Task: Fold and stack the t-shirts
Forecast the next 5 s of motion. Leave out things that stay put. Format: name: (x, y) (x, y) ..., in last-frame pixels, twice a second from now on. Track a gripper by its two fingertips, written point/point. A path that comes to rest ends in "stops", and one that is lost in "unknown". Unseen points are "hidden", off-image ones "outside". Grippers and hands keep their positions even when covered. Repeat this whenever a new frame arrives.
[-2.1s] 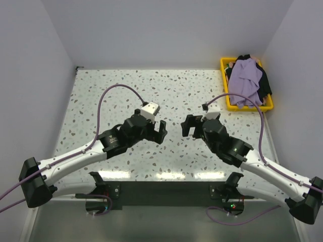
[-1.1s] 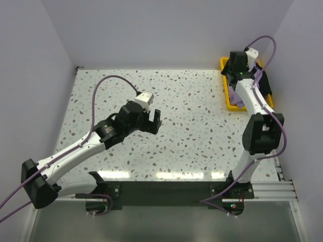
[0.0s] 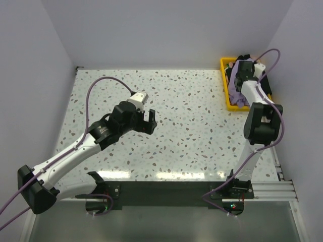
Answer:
purple t-shirt: (244, 83) (219, 84) (193, 84) (148, 86) (164, 103) (176, 108) (178, 108) (178, 108) (175, 110) (172, 112) (172, 111)
robot's left gripper: (140, 118)/(156, 124) (140, 118)/(156, 124) (133, 112)/(150, 115) (119, 101)/(138, 100) (121, 101)/(140, 100) (127, 123)/(143, 120) (134, 123)/(144, 120) (141, 116)/(142, 116) (132, 106)/(132, 106) (114, 102)/(114, 102) (102, 105)/(112, 99)
robot's right gripper: (245, 90)/(245, 90) (250, 61)/(250, 61) (187, 57)/(187, 57) (145, 56)/(145, 56) (182, 82)/(182, 82) (192, 113)/(203, 117) (194, 121)/(205, 124) (186, 120)/(197, 122) (195, 117)/(195, 117) (212, 96)/(212, 96) (203, 78)/(210, 79)

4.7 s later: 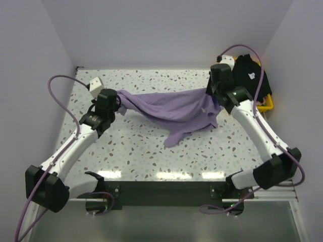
purple t-shirt: (174, 111) (170, 111) (170, 111) (170, 111) (170, 111) (170, 111) (170, 111) (167, 110) (169, 120) (171, 124) (171, 124)
robot's left gripper: (110, 102)/(112, 101) (105, 108)/(116, 101) (113, 120)/(121, 114) (117, 106)/(124, 100) (118, 109)/(121, 107) (119, 108)/(119, 108) (118, 102)/(118, 102) (117, 106)/(117, 106) (116, 135)/(120, 131) (127, 144)/(132, 141) (133, 152)/(140, 149)
robot's right gripper: (212, 87)/(212, 87) (200, 88)/(213, 90) (182, 128)/(194, 128) (173, 132)/(183, 131) (176, 130)/(186, 129) (182, 132)/(194, 131) (183, 137)/(192, 136) (207, 113)/(207, 113) (215, 125)/(215, 125) (213, 126)/(213, 126) (212, 125)/(213, 125)

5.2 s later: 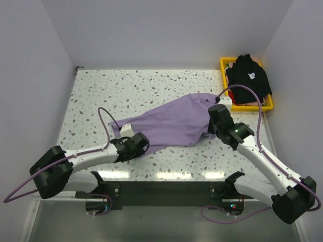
robot's left gripper: (133, 153)/(141, 150) (139, 151)/(141, 151) (133, 132)/(133, 132) (111, 118)/(111, 118) (101, 108)/(101, 108) (106, 108)/(106, 108) (106, 108)/(106, 108) (104, 107)/(104, 107) (106, 107)/(106, 107) (107, 107)/(107, 107) (109, 106)/(109, 106)
robot's right gripper: (212, 125)/(212, 125) (212, 124)/(212, 124) (211, 121)/(211, 121) (198, 137)/(205, 137) (198, 142)/(204, 142) (190, 148)/(197, 148) (196, 144)/(196, 144) (203, 145)/(203, 145) (189, 156)/(198, 156) (207, 141)/(217, 145) (205, 147)/(213, 150)

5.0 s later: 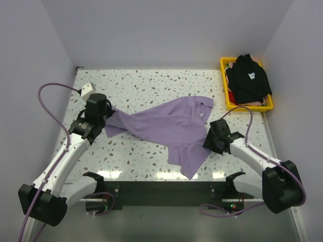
purple t-shirt: (171, 128) (171, 127) (161, 113) (165, 106) (159, 103) (160, 48) (161, 86) (160, 100) stops
robot's left gripper: (109, 106)/(109, 106) (109, 106)/(109, 106) (99, 91)/(99, 91) (73, 70)/(73, 70) (100, 51)/(100, 51) (79, 17)/(79, 17) (100, 95)/(100, 95) (100, 115)/(101, 114) (95, 132)/(99, 126) stops
robot's right gripper: (204, 146)/(212, 150) (207, 142)/(207, 142) (218, 100)/(218, 100) (245, 64)/(245, 64) (194, 44)/(194, 44) (220, 15)/(220, 15) (205, 105)/(205, 105) (205, 115)/(212, 118) (206, 128)/(216, 132) (201, 138)/(211, 142) (199, 142)/(208, 145)

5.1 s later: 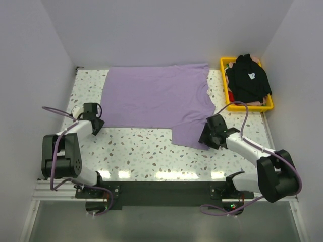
robot's left gripper: (96, 130)/(100, 125) (98, 124)/(98, 124) (96, 127)/(96, 127) (93, 130)/(93, 130) (96, 118)/(96, 118) (97, 109)/(97, 109) (98, 105)/(98, 105) (99, 102)/(99, 102) stops
robot's right gripper: (200, 142)/(208, 145) (203, 143)/(203, 143) (205, 146)/(205, 146) (207, 153)/(207, 153) (199, 125)/(199, 125) (197, 108)/(197, 108) (202, 104)/(202, 104) (206, 103)/(206, 103) (206, 97)/(206, 97) (205, 90)/(205, 90) (206, 90)/(206, 90)

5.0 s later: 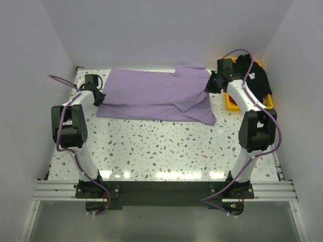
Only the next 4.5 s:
robot's left gripper: (101, 102)/(101, 102) (101, 101)/(101, 101) (101, 98)/(101, 98) (98, 102)/(105, 95) (96, 114)/(103, 106) (98, 118)/(104, 110) (100, 117)/(104, 112) (102, 115)/(102, 115) stops
robot's right gripper: (206, 90)/(206, 90) (207, 92)/(207, 92) (208, 94)/(208, 94) (205, 92)/(206, 92) (207, 100)/(213, 103) (212, 115)/(216, 117) (211, 117)/(215, 118) (211, 120)/(213, 120) (215, 113)/(215, 113) (214, 116)/(219, 118)

